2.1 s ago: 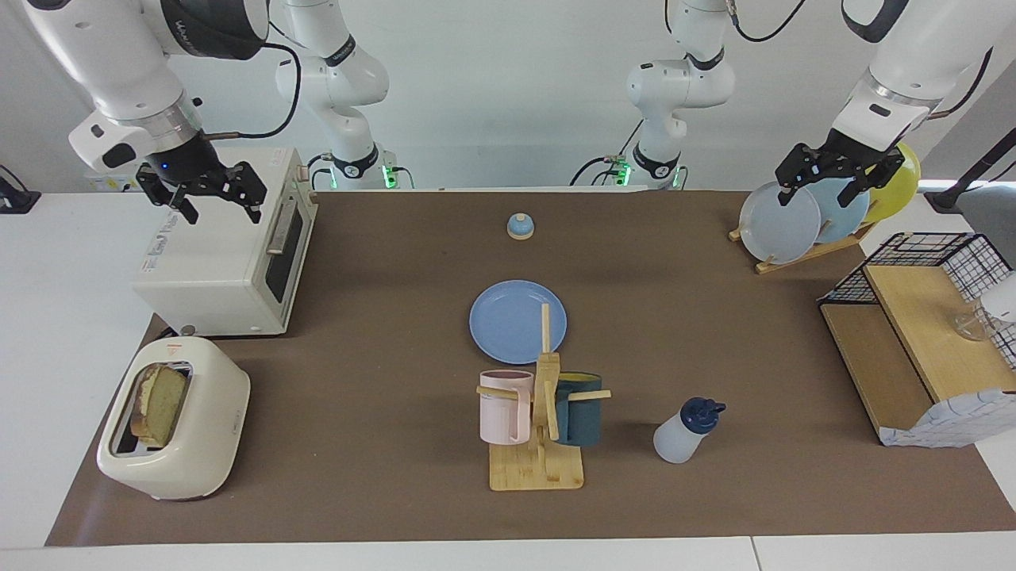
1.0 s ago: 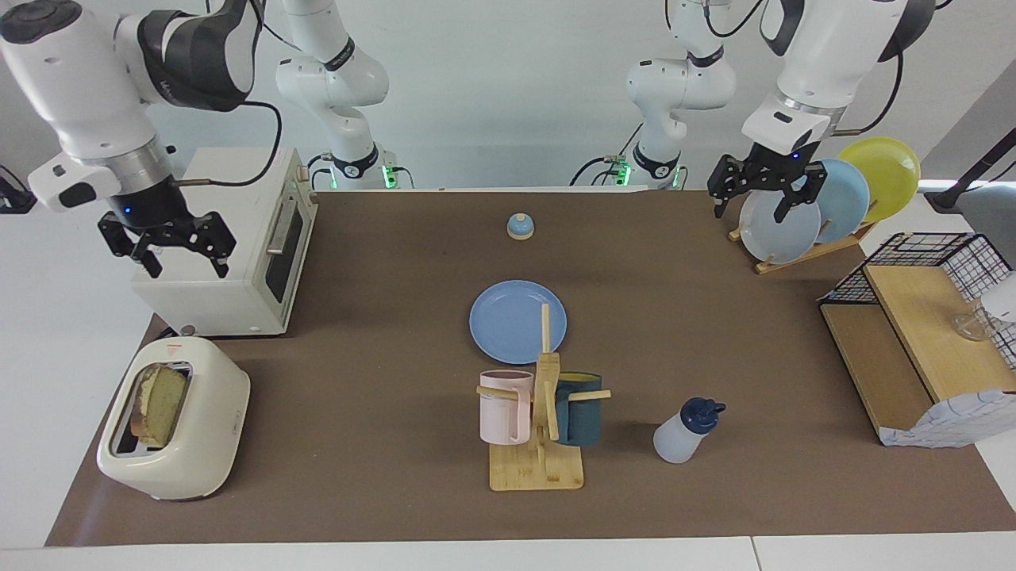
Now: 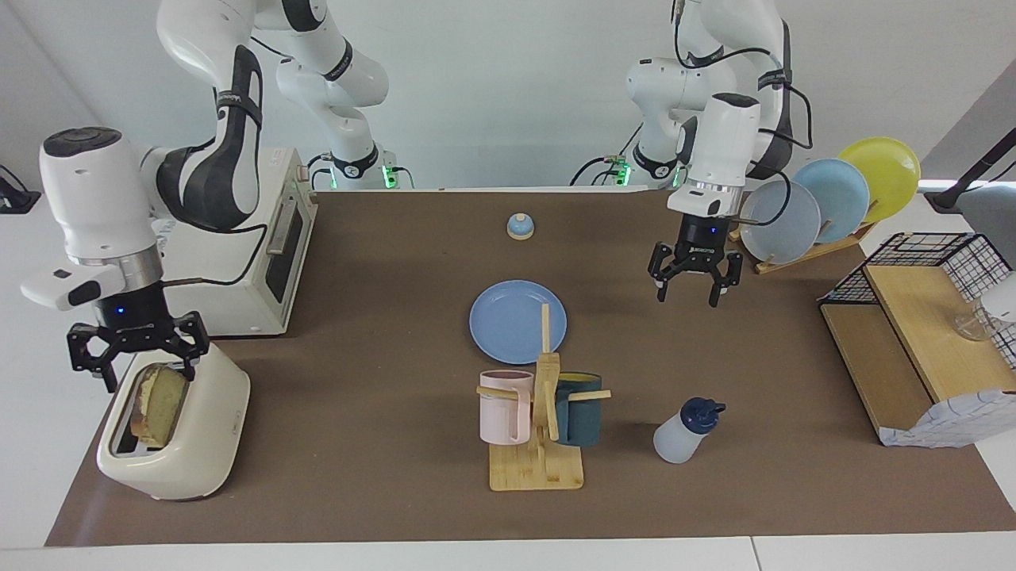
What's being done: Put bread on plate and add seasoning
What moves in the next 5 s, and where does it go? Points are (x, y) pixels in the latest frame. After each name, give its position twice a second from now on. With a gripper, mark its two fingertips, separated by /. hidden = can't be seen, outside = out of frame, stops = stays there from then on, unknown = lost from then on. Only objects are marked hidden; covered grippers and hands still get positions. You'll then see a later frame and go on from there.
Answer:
slice of bread: (159, 408) (159, 408) (161, 409) (173, 374) (256, 290) (408, 266) (504, 286) (527, 298) (536, 303) (532, 309) (529, 316)
robot's left gripper: (664, 302)/(712, 306) (647, 341)/(692, 345) (646, 367)/(689, 368) (646, 392)/(690, 389) (655, 415)/(700, 410) (656, 425)/(703, 420) (653, 431)/(700, 426) (666, 441)/(713, 435) (664, 443)/(712, 438) (665, 445)/(709, 440) (674, 449)/(698, 446)
robot's right gripper: (115, 389)/(188, 379) (109, 391)/(176, 385) (146, 399)/(170, 396) (141, 363)/(148, 361) (262, 259)/(267, 257) (395, 257)/(399, 255) (504, 270)/(507, 269) (527, 289)/(530, 288) (532, 289)/(535, 288) (526, 294)/(530, 293) (520, 300)/(523, 299)

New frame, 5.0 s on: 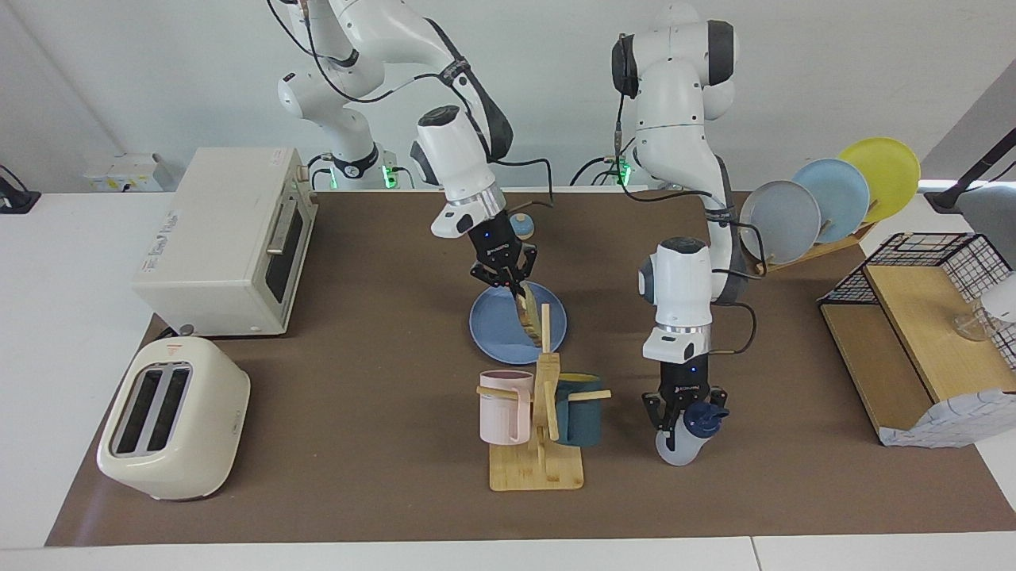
slice of bread: (529, 316) (513, 321) (503, 325) stops
seasoning bottle with blue cap: (687, 435) (697, 427) (716, 396) (726, 331) (708, 256) (653, 204) (635, 184) (633, 175) stops
robot's left gripper: (674, 449)/(698, 446) (677, 445)/(700, 443) (706, 411)/(731, 413) (709, 342)/(733, 352) (706, 253)/(725, 268) (644, 205)/(655, 221) (632, 189)/(640, 205) (632, 179)/(638, 195) stops
robot's right gripper: (520, 300)/(523, 299) (483, 317)/(487, 317) (475, 317)/(488, 314) (449, 313)/(492, 305) (441, 300)/(488, 289) (422, 294)/(469, 282) (441, 253)/(488, 238) (480, 188)/(525, 169) (508, 171)/(552, 152) (528, 166)/(572, 146) (552, 156)/(591, 136)

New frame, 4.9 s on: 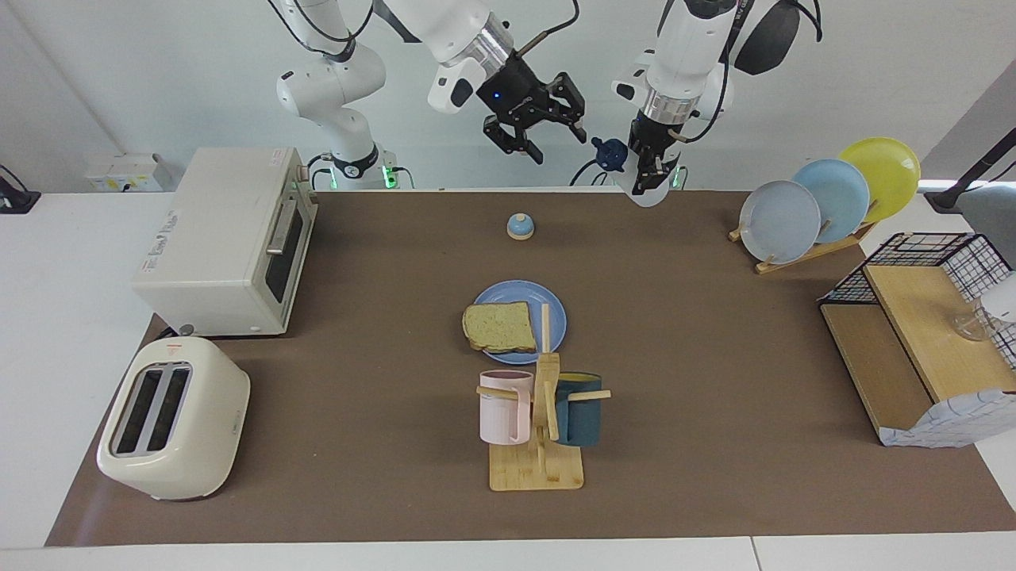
seasoning bottle with blue cap: (632, 173) (632, 174) (632, 174) (632, 174) (632, 175) (632, 176) (632, 176) (632, 176) (633, 181) (635, 184) (626, 203)
robot's left gripper: (632, 177)/(638, 193) (632, 178)/(637, 194) (632, 178)/(637, 194) (632, 178)/(638, 194) (632, 178)/(638, 194) (632, 179)/(638, 195) (631, 179)/(637, 195) (630, 180)/(636, 196) (633, 185)/(640, 200) (636, 186)/(643, 202) (631, 206)/(640, 220)
robot's right gripper: (545, 160)/(585, 140) (573, 145)/(604, 130) (579, 152)/(600, 142) (588, 146)/(605, 138) (594, 143)/(597, 142) (592, 146)/(595, 145) (580, 161)/(583, 160) (573, 168)/(575, 168) (547, 188)/(553, 186) (507, 202)/(544, 196) (373, 223)/(419, 226)

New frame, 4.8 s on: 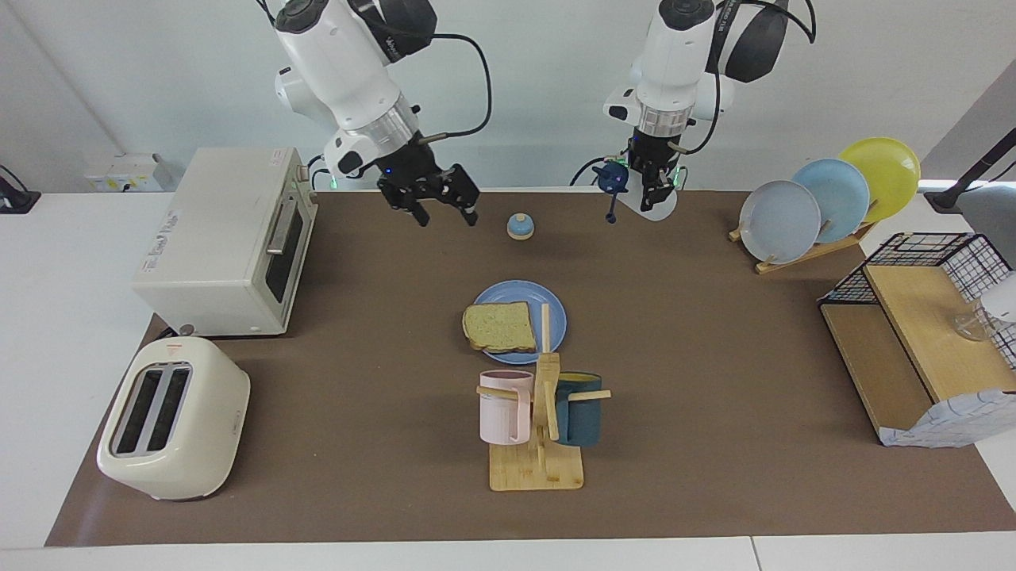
seasoning bottle with blue cap: (638, 189) (609, 224) (586, 254) (583, 266) (596, 265) (600, 278) (605, 292) (595, 287) (584, 279) (602, 290) (596, 292)
robot's left gripper: (638, 194)/(646, 209) (618, 226)/(627, 240) (592, 252)/(599, 266) (600, 267)/(607, 280) (610, 257)/(616, 270) (618, 257)/(623, 269) (621, 288)/(625, 301) (614, 283)/(616, 295) (590, 273)/(588, 284) (622, 290)/(621, 301) (604, 287)/(602, 298)
robot's right gripper: (432, 223)/(476, 222) (293, 219)/(342, 221) (247, 235)/(302, 234) (219, 231)/(274, 232) (235, 217)/(291, 215) (236, 220)/(292, 219) (231, 216)/(288, 216) (214, 223)/(271, 225) stops

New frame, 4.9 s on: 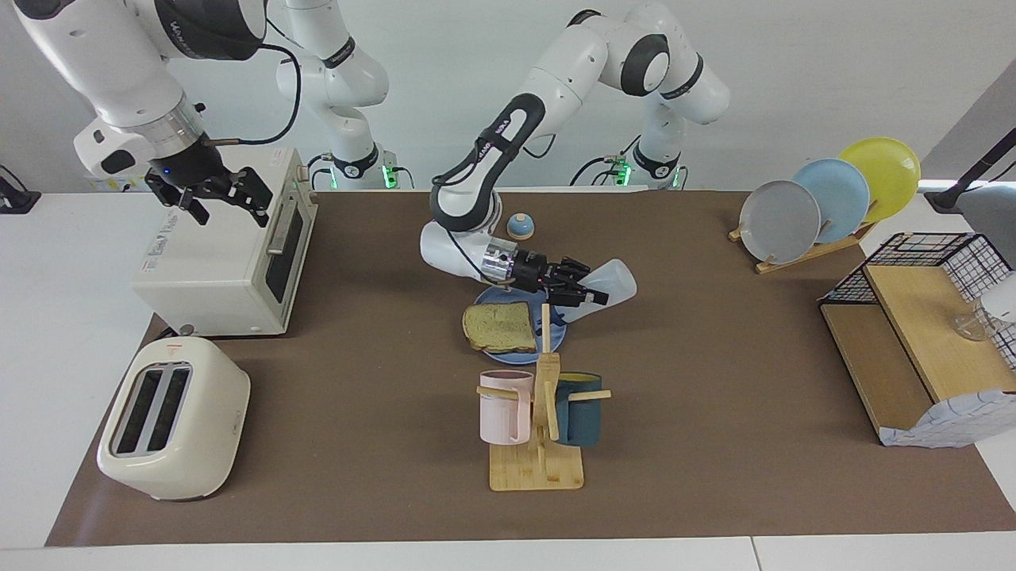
seasoning bottle with blue cap: (595, 292) (597, 295) (600, 297) (611, 292) (645, 290) (676, 315) (689, 341) (695, 369) (682, 390) stops
robot's left gripper: (611, 290)/(609, 301) (587, 280)/(583, 291) (622, 299)/(621, 311) (620, 287)/(625, 297) (654, 290)/(674, 296) (660, 325)/(685, 326) (675, 356)/(699, 356) (678, 385)/(701, 387) (666, 405)/(688, 409) stops

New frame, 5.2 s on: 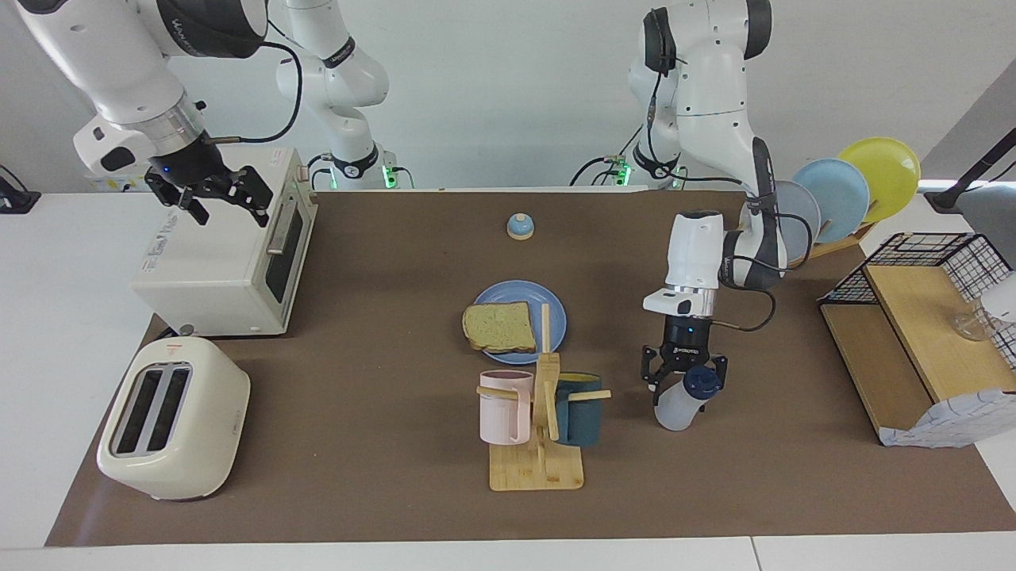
robot's left gripper: (660, 406)/(699, 411) (657, 400)/(706, 406) (664, 357)/(711, 362) (625, 308)/(674, 310) (631, 277)/(683, 276) (708, 235)/(764, 238) (776, 221)/(833, 227) (802, 216)/(858, 220) (806, 212)/(865, 212) (803, 212)/(860, 210) (793, 224)/(846, 223)

